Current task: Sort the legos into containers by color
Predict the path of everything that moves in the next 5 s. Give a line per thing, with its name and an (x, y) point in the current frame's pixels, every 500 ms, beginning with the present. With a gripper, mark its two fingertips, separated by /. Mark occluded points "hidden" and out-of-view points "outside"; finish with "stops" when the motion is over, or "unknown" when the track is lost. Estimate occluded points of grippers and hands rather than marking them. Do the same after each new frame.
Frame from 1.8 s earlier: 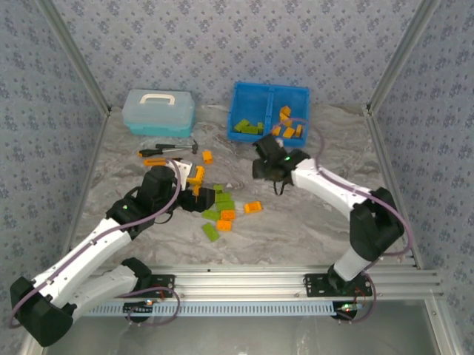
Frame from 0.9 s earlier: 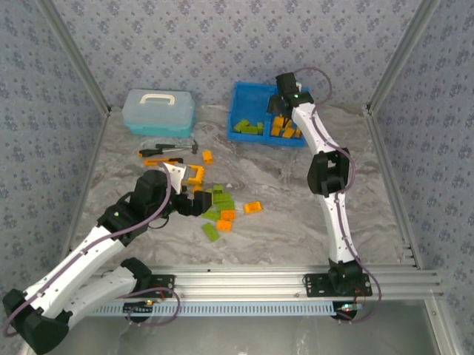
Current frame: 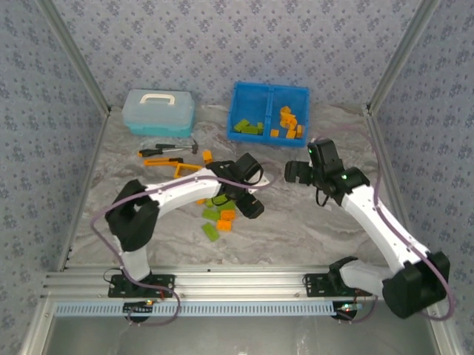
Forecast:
long orange lego piece: hidden (254, 207) (267, 175) hidden hidden (284, 131) stops
robot's left gripper: (243, 195)/(257, 211) (247, 205)/(254, 215) (254, 196)/(259, 202) (282, 127)/(289, 130) (283, 114)/(295, 116) (271, 105)/(293, 110) (184, 136)/(212, 141) (148, 191)/(177, 192) stops
robot's right gripper: (291, 170)/(319, 173) (308, 179)/(336, 186) (312, 181)/(340, 189) (318, 181)/(347, 191) (318, 187)/(345, 198) (313, 189)/(339, 200) (257, 207)/(284, 207) (213, 196)/(230, 192) (212, 184)/(227, 183) (216, 187)/(226, 187) (225, 174)/(233, 174)

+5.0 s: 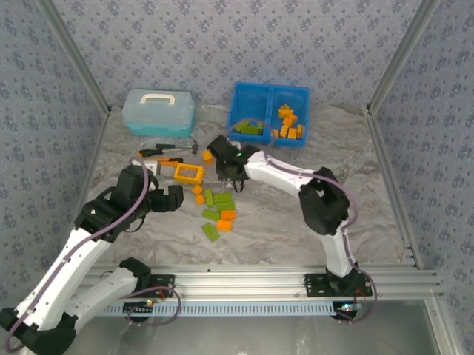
narrow green lego brick: (208, 197) (208, 197) (208, 197) (208, 197) (208, 197) (208, 197) (208, 197) hidden hidden (241, 118) (239, 118)
small orange lego brick: (199, 199) (199, 199) (199, 199) (199, 199) (199, 199) (199, 199) (179, 199) (171, 199) stops
robot's left gripper: (147, 191)/(177, 191) (150, 196)/(178, 194) (151, 198)/(178, 196) (138, 197)/(167, 192) (135, 199)/(164, 193) (134, 200)/(163, 194) (134, 201)/(163, 195) (134, 201)/(163, 195) (134, 204)/(163, 197) (135, 204)/(164, 197) (140, 201)/(169, 196)
robot's right gripper: (225, 173)/(233, 173) (241, 100)/(249, 102) (237, 99)/(255, 102) (204, 163)/(223, 158) (205, 198)/(218, 194) (203, 195)/(213, 192) (208, 198)/(214, 196) (220, 134)/(226, 134) (239, 109)/(245, 110) (241, 97)/(255, 99) (221, 148)/(241, 140)

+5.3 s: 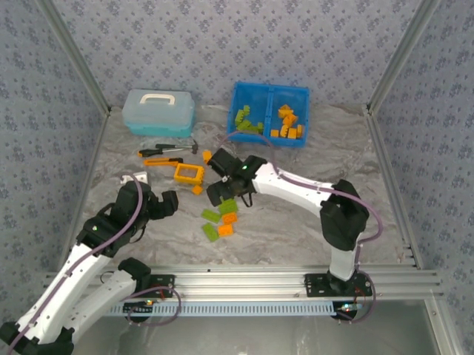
flat green lego brick: (226, 200) hidden hidden hidden hidden (252, 110) (255, 111) (256, 112) (256, 112) hidden (256, 112)
robot's left gripper: (143, 201)/(171, 196) (143, 200)/(171, 195) (144, 200)/(172, 195) (145, 200)/(173, 195) (143, 202)/(170, 196) (147, 202)/(174, 195) (169, 181)/(194, 174) (200, 156)/(217, 152) (203, 159)/(211, 158) (219, 143)/(225, 142) (282, 113)/(289, 113)
robot's right gripper: (217, 196)/(242, 186) (216, 208)/(239, 198) (218, 203)/(233, 198) (228, 151)/(245, 148) (244, 102)/(258, 102) (244, 86)/(265, 89) (237, 115)/(262, 111) (256, 175)/(284, 169) (267, 182)/(296, 178) (275, 177)/(305, 177) (302, 186)/(331, 194)

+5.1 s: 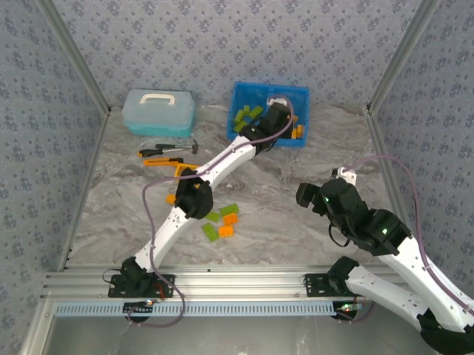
orange lego brick: (230, 219) (230, 219) (230, 219) hidden hidden hidden hidden hidden hidden (279, 119) (279, 119)
robot's left gripper: (281, 123)/(288, 123) (278, 114)/(296, 115) (211, 97)/(237, 97) (162, 182)/(189, 183) (159, 188)/(186, 188) (160, 188)/(187, 187) (171, 189)/(196, 189) (165, 198)/(189, 198) (158, 196)/(184, 197) (152, 193)/(180, 197) (147, 195)/(175, 198)
robot's right gripper: (304, 188)/(333, 196) (305, 191)/(334, 199) (262, 197)/(291, 195) (224, 217)/(249, 209) (222, 220)/(238, 215) (226, 217)/(239, 213) (264, 140)/(277, 142) (274, 107)/(290, 111) (266, 131)/(292, 133) (235, 240)/(247, 217) (236, 250)/(232, 225)

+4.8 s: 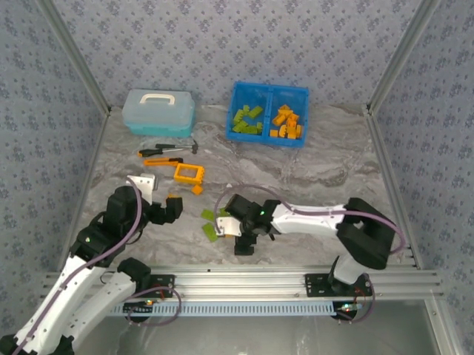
orange lego brick: (226, 231) (226, 237) (227, 227) hidden hidden hidden (276, 127) stops
robot's left gripper: (150, 195)/(178, 198) (146, 195)/(174, 198) (146, 196)/(174, 198) (149, 197)/(176, 198) (152, 207)/(178, 202) (172, 227)/(194, 218) (195, 230)/(214, 226) (202, 231)/(212, 229) (206, 200)/(214, 199) (234, 122)/(241, 121) (240, 113)/(256, 112)
robot's right gripper: (238, 248)/(238, 221) (228, 244)/(226, 231) (228, 225)/(228, 217) (272, 111)/(280, 111) (274, 111)/(285, 114) (269, 133)/(289, 135) (261, 170)/(288, 169) (264, 169)/(291, 168) (268, 168)/(297, 167) (279, 171)/(309, 173) (286, 183)/(316, 187)

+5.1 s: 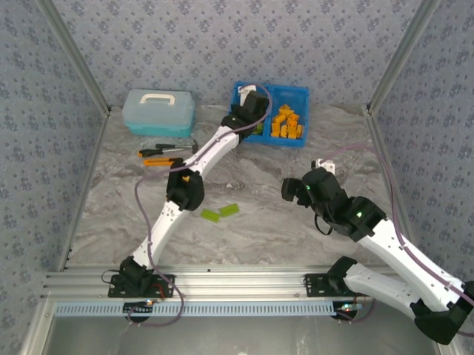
flat green lego brick: (229, 210) (229, 210) (229, 210) hidden hidden hidden hidden (256, 115) (254, 117) stops
robot's left gripper: (240, 108)/(257, 106) (226, 133)/(245, 142) (225, 194)/(235, 215) (228, 202)/(236, 218) (230, 207)/(233, 213) (242, 159)/(246, 163) (251, 102)/(257, 103) (243, 93)/(260, 95) (195, 149)/(211, 139) (197, 217)/(208, 200) (203, 224)/(213, 211)

